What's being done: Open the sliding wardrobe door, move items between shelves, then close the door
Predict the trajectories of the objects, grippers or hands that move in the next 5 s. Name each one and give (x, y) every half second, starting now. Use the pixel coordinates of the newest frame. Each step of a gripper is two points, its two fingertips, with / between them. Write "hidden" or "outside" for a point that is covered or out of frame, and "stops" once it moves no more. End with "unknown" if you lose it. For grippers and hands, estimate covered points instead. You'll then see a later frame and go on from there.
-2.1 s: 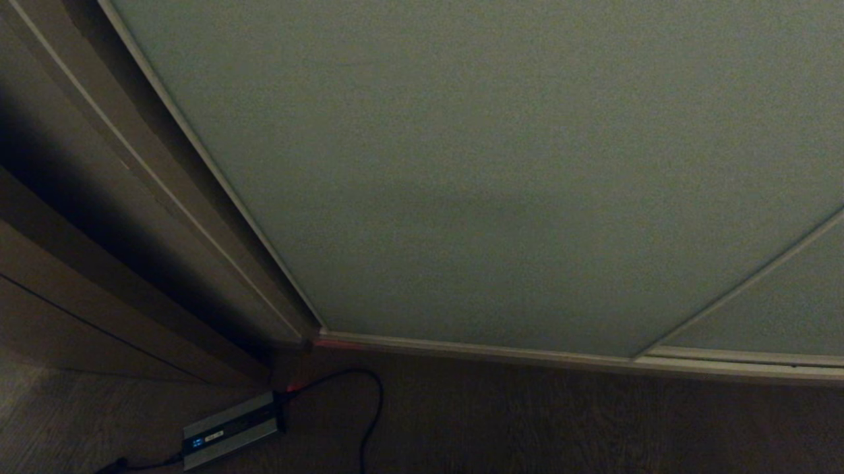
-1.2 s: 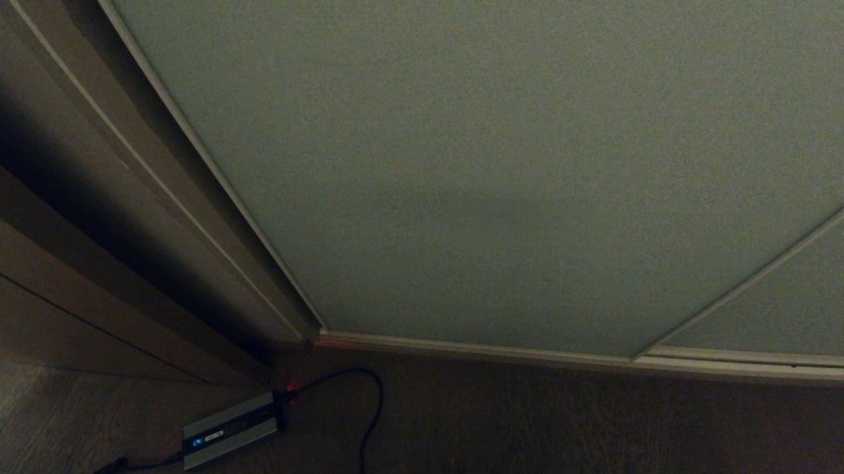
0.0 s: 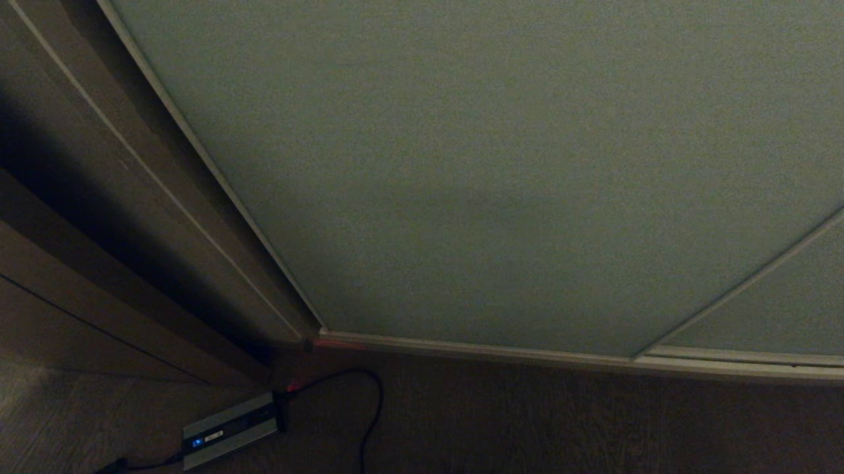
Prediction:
pale green sliding wardrobe door: (506, 153) (506, 153) (506, 153) (507, 153) (510, 153) (529, 157) (572, 167) (616, 176) (654, 185) (691, 193) (717, 208)
robot's left gripper: outside outside outside outside outside outside outside outside outside (463, 11)/(465, 11) (377, 50)/(379, 49)

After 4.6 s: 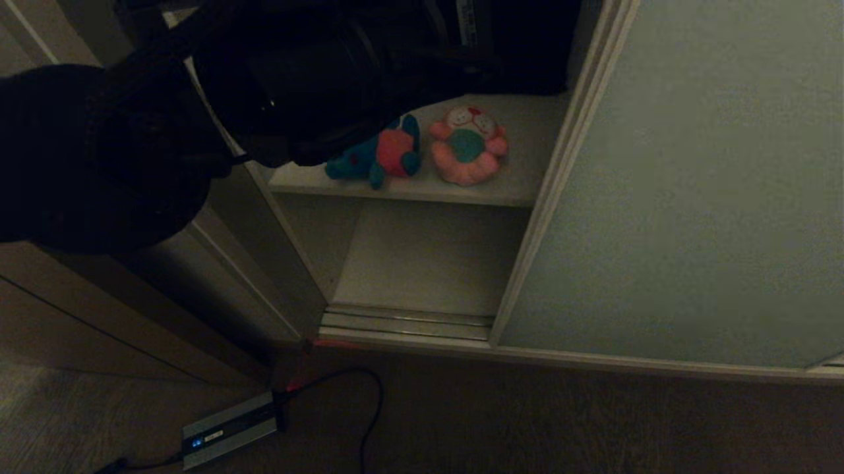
pale green sliding wardrobe door: (699, 195) (722, 212) (737, 227) (748, 242) (756, 257) (760, 268) (764, 273) (765, 275) (765, 275) (765, 276) (768, 333)
blue koala plush with pink shirt: (372, 150) (372, 150) (372, 150) (372, 150) (372, 150) (372, 150) (372, 150) (372, 150) (372, 150) (372, 151) (368, 181)
robot's left gripper: (464, 17)/(465, 17) (339, 71)/(340, 71) (91, 243)/(93, 243) outside outside stops

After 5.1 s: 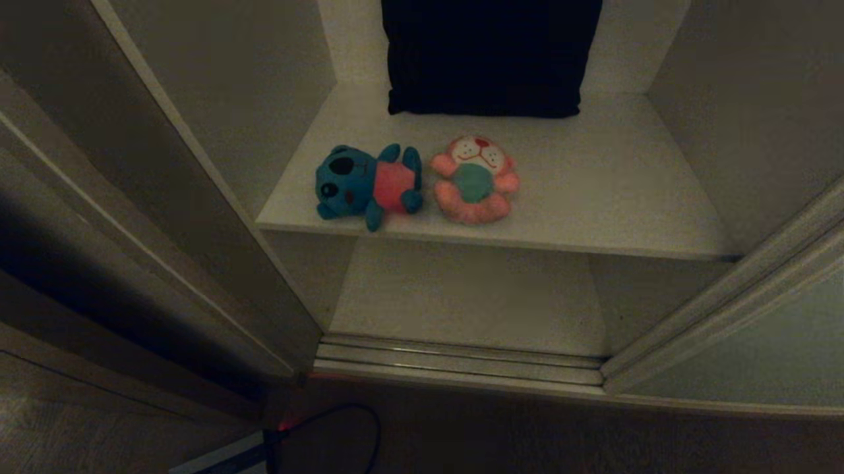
blue koala plush with pink shirt: (368, 186) (367, 189) (367, 190) (367, 190) (367, 190) (367, 190) (367, 190) (373, 180) (380, 173) stops
robot's left gripper: outside outside outside outside (151, 80)/(151, 80) (309, 139)/(310, 139) (340, 174)/(374, 174) (343, 188)/(393, 179) (348, 194)/(403, 182) (355, 189)/(410, 175) (359, 191)/(414, 176)

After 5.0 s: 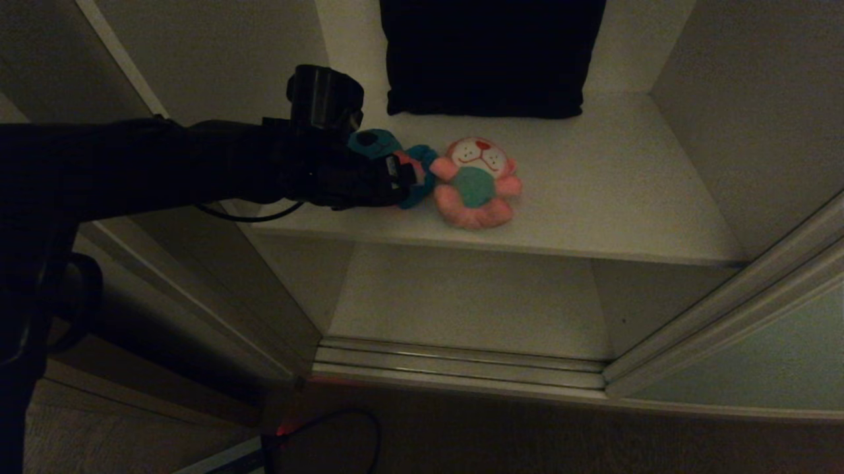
blue koala plush with pink shirt: (385, 169) (386, 165) (386, 162) (388, 149) (388, 149) (371, 95) (295, 68) (188, 55) (112, 180) (52, 376) (65, 461)
robot's left gripper: (359, 191)/(414, 176) (363, 185)/(417, 171) (369, 181)/(413, 169) (387, 168)/(396, 165) (386, 166)/(394, 164) (372, 125)/(382, 123) (333, 77)/(345, 74) (207, 70)/(222, 68) outside/(0, 232) outside outside

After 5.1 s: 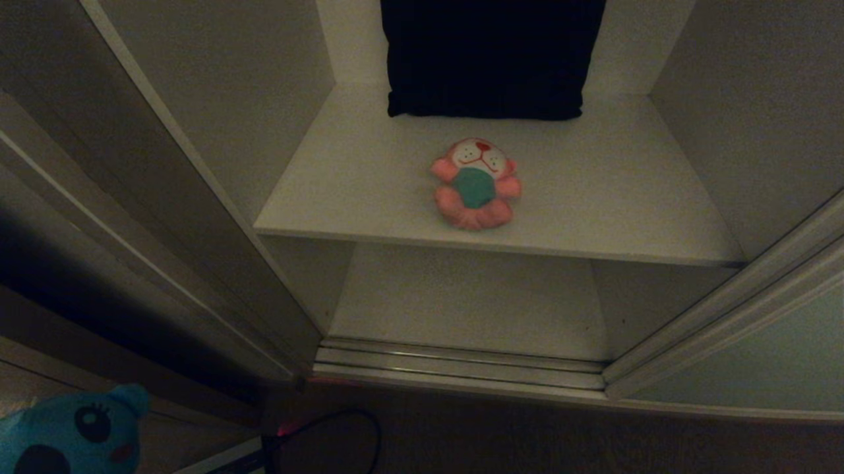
pale green sliding wardrobe door: (770, 350) (770, 350) (770, 350) (770, 350) (770, 350) (769, 331) (764, 271) (763, 255) (763, 248) (765, 253) (768, 259)
blue koala plush with pink shirt: (69, 466) (56, 455) stops

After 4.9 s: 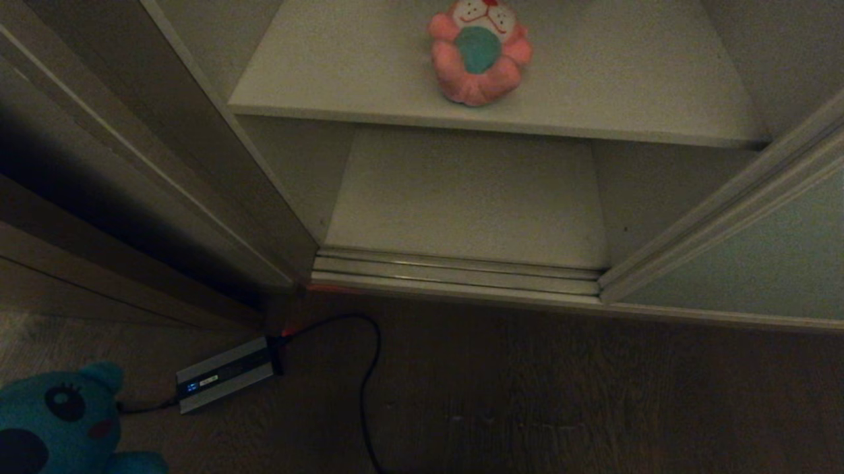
blue koala plush with pink shirt: (55, 454) (55, 454) (56, 454) (54, 442) (100, 397) (246, 337) (311, 274) (346, 209) (357, 185) (360, 176) (363, 166)
robot's left gripper: outside outside outside outside (71, 450)/(84, 458) (225, 367)/(233, 372) (305, 299)/(312, 302) (332, 229)/(339, 230) (354, 212)/(361, 212) (355, 198)/(362, 198) (359, 191)/(366, 191)

